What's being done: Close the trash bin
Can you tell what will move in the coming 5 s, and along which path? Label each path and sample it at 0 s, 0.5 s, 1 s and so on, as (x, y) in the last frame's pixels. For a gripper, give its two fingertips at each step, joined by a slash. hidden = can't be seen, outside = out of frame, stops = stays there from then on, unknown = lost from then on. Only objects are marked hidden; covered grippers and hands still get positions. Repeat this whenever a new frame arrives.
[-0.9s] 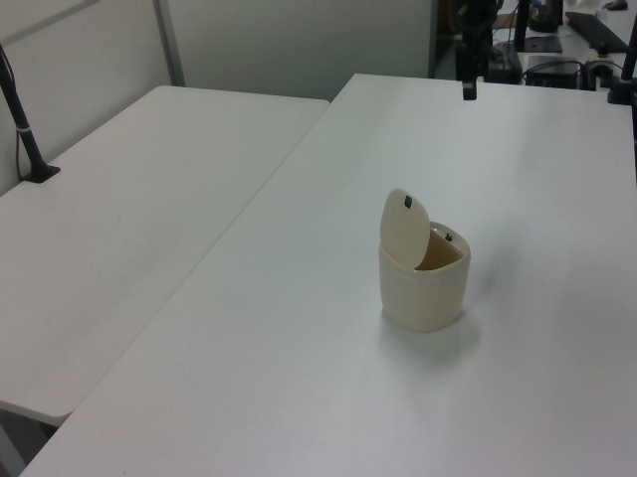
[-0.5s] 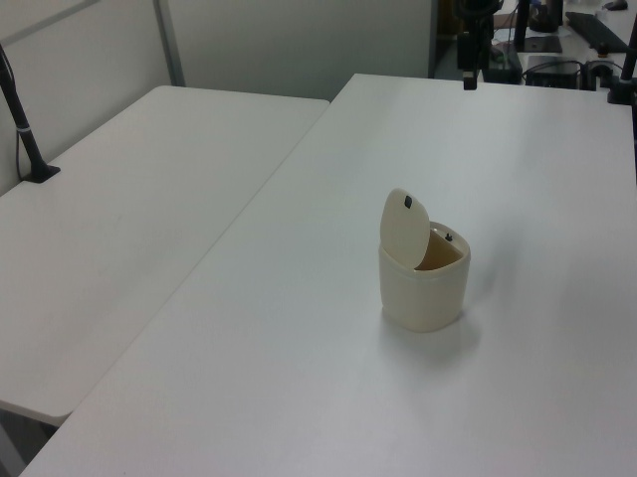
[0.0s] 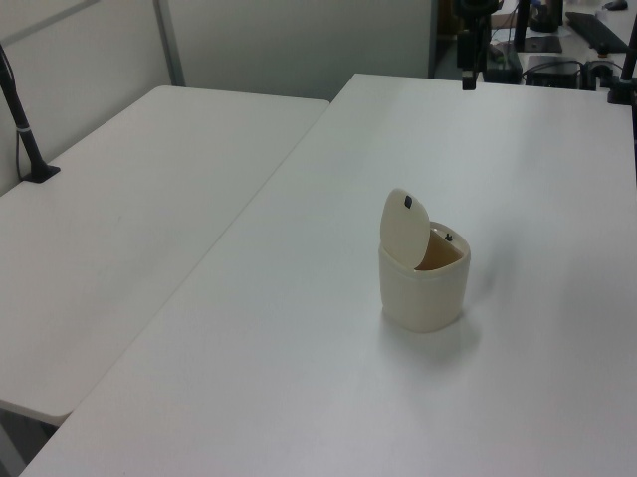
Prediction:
cream trash bin lid: (405, 229) (405, 229) (405, 229) (405, 229) (405, 229) (405, 229) (406, 229) (411, 230) (419, 236) (424, 242) (424, 246)
gripper: (481, 73)/(470, 91) (479, 74)/(471, 91) (468, 87)/(471, 102) (455, 119)/(472, 130) (455, 136)/(456, 136) (399, 140)/(399, 141) (365, 184)/(365, 184) (403, 211)/(403, 212) (427, 217)/(427, 217) (441, 234)/(442, 234) (444, 243)/(444, 243)

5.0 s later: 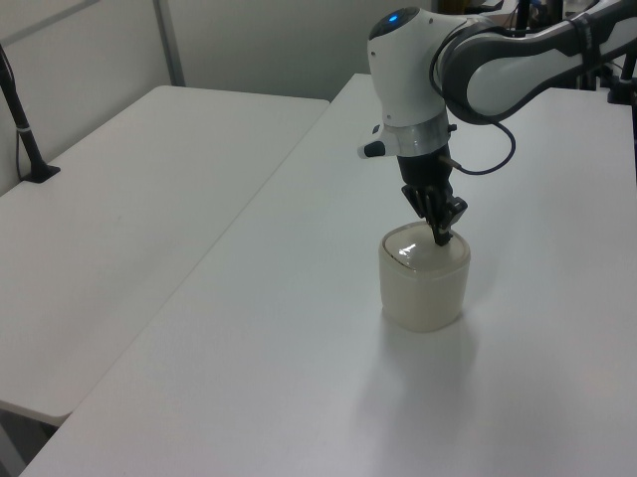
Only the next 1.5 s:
gripper: (444, 243)/(444, 243) (443, 242)/(443, 243) (439, 199)/(439, 199) (471, 104)/(472, 105)

